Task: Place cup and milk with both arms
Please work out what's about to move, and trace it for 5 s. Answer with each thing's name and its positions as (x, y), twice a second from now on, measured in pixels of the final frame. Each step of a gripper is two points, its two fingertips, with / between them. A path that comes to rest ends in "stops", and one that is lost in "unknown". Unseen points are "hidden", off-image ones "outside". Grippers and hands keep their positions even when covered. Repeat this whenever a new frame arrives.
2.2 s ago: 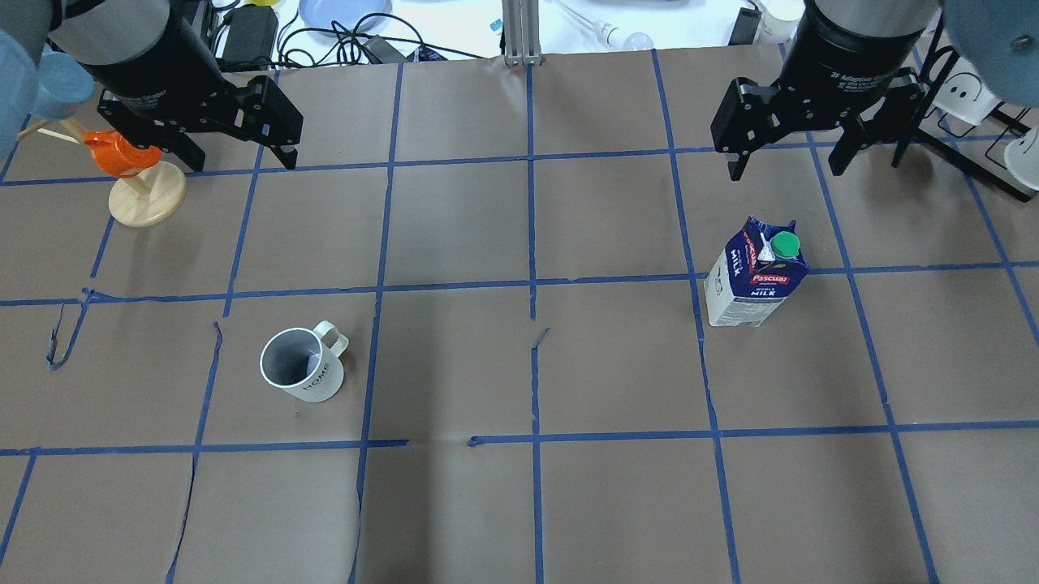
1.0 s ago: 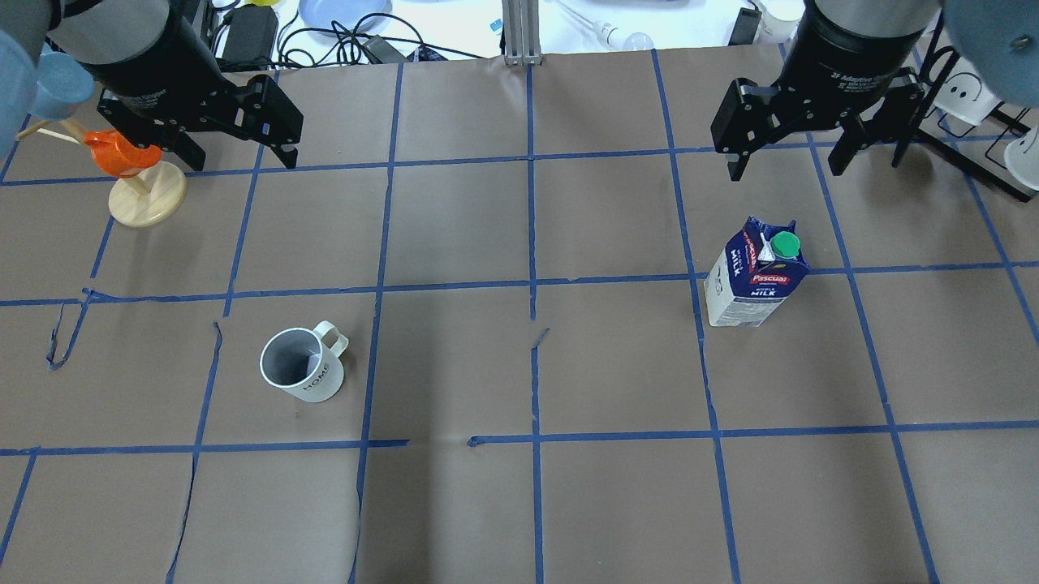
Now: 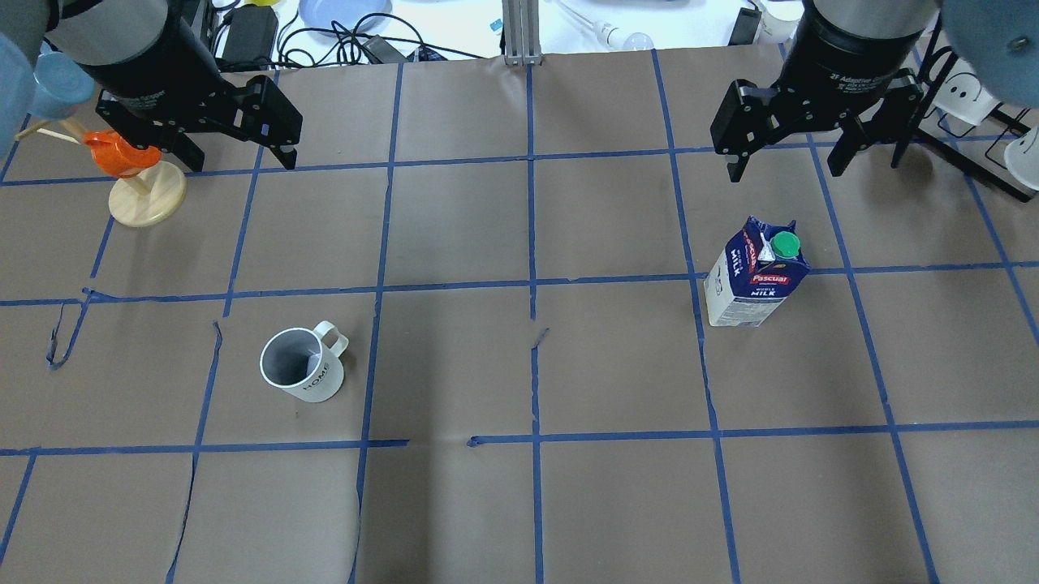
white mug: (304, 363) (304, 363) (304, 363) (304, 363) (304, 363) (304, 363) (304, 363) (304, 363) (304, 363) (304, 363) (349, 317)
robot's left gripper: (204, 165)/(289, 161) (203, 165)/(288, 161) (203, 165)/(288, 162) (202, 165)/(287, 161) (202, 165)/(288, 162) (203, 167)/(288, 164) (188, 222)/(268, 218) (191, 300)/(260, 298) (223, 356)/(285, 355) (246, 367)/(287, 365) (280, 349)/(283, 349)

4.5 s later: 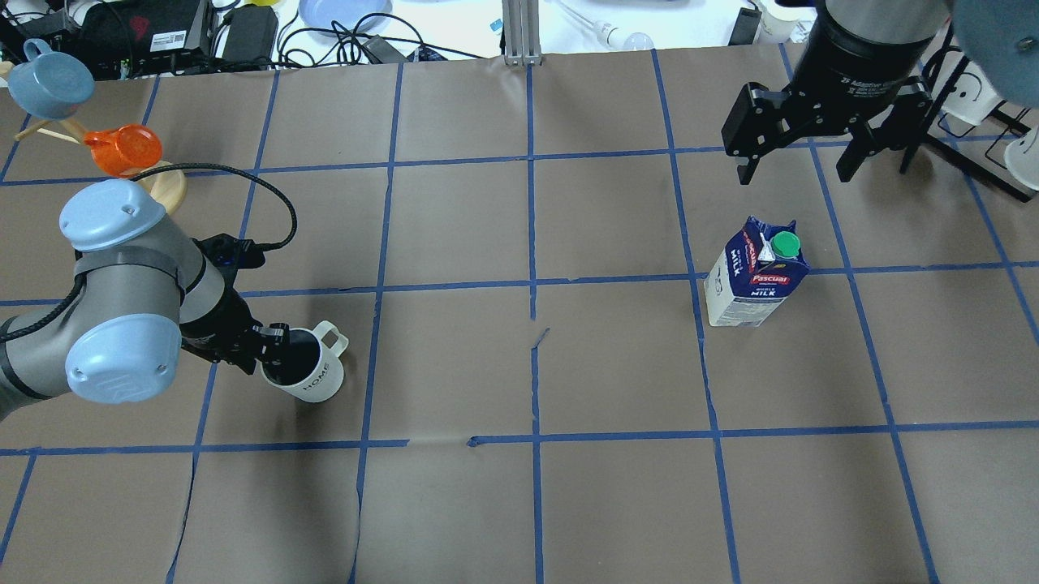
white mug: (304, 363) (351, 315) (398, 267) (446, 225) (503, 260) (524, 275) stops
blue and white milk carton: (753, 276) (753, 276) (753, 276) (753, 276) (753, 276) (753, 276) (753, 276) (753, 276) (752, 272) (727, 250) (647, 242)
robot's left gripper: (248, 366)/(287, 365) (280, 347)/(283, 347) (306, 262)/(309, 261) (415, 228)/(418, 227) (490, 263)/(493, 263) (496, 278)/(499, 278) (491, 280)/(506, 278) (431, 238)/(493, 235) (314, 198)/(385, 203) (224, 168)/(303, 174) (203, 166)/(284, 171)
robot's right gripper: (743, 179)/(834, 176) (744, 180)/(834, 177) (745, 181)/(836, 178) (744, 182)/(834, 179) (736, 182)/(819, 177) (745, 191)/(821, 189) (743, 220)/(814, 221) (738, 247)/(804, 248) (749, 258)/(786, 258) (736, 218)/(771, 218) (639, 201)/(673, 200)

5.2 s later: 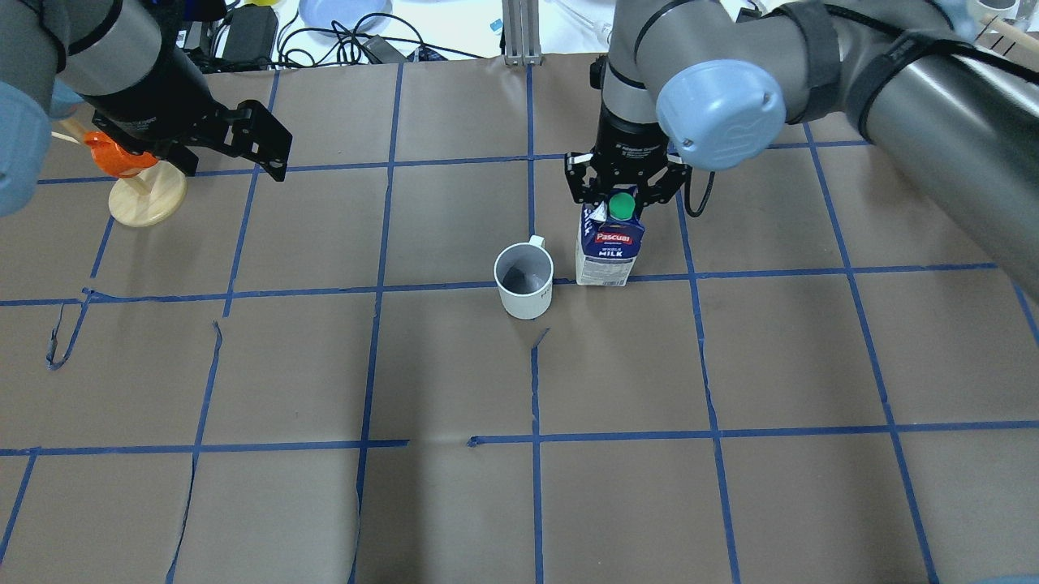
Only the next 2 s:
blue and white milk carton: (607, 238) (590, 255) stops
robot's right gripper: (601, 218)/(634, 218) (574, 240)/(610, 241) (569, 225)/(639, 225) (599, 196)/(680, 195) (647, 185)/(737, 186)

